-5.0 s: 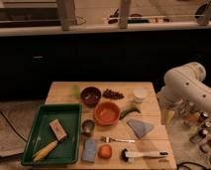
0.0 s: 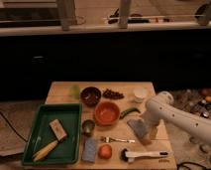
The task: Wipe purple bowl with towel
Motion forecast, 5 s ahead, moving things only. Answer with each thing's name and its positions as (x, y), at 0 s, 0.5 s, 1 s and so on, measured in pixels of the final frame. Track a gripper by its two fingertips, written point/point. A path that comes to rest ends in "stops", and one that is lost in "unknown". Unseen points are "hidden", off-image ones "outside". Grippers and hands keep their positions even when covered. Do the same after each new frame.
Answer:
gray folded towel: (140, 128) (140, 128) (140, 128) (140, 128) (140, 128) (139, 128) (139, 127) (137, 125) (135, 123) (133, 121) (131, 119)
robot's right gripper: (152, 140)/(142, 120) (153, 140)/(143, 119) (154, 139)/(145, 119) (155, 139)/(146, 118) (152, 140)/(142, 120) (149, 140)/(140, 123) (145, 132)/(143, 128) (145, 131)/(145, 130) (143, 129)/(142, 128) (143, 126)/(142, 125) (138, 120)/(137, 119)

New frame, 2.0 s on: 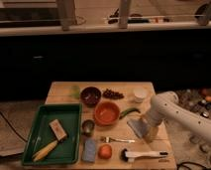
gray folded towel: (140, 128) (139, 128) (139, 127) (137, 125) (135, 123) (133, 121) (131, 119) (125, 116) (120, 112) (114, 109) (108, 106)
robot's right gripper: (152, 140)/(142, 120) (149, 140)/(140, 123) (145, 132)/(143, 128) (145, 131)/(145, 130) (143, 129)/(142, 128) (143, 126)/(142, 125) (138, 120)/(137, 119) (133, 117)/(132, 116) (127, 114)/(126, 112) (120, 109)/(119, 108) (115, 106)/(114, 105)

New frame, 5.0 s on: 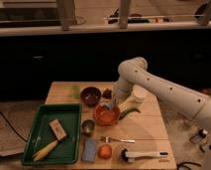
gray folded towel: (108, 106) (106, 104) (105, 102) (103, 100) (101, 98) (100, 96) (98, 94) stops
robot's right gripper: (115, 106)/(114, 105) (111, 103)/(110, 102) (109, 100)/(108, 99) (107, 97)/(107, 97) (107, 96)/(106, 95) (106, 94)/(106, 93) (106, 93)/(105, 93) (105, 94)/(105, 93) (106, 95)/(105, 94) (105, 95)/(104, 94) (104, 96)/(103, 96)

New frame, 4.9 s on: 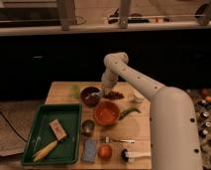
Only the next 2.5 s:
gray folded towel: (97, 95) (94, 94) (89, 92) (87, 92) (88, 96) (89, 99)
robot's right gripper: (104, 96)/(104, 95) (99, 96)/(98, 95) (95, 92)/(94, 91) (87, 93)/(86, 92) (91, 98)/(90, 98) (98, 97)/(97, 97)

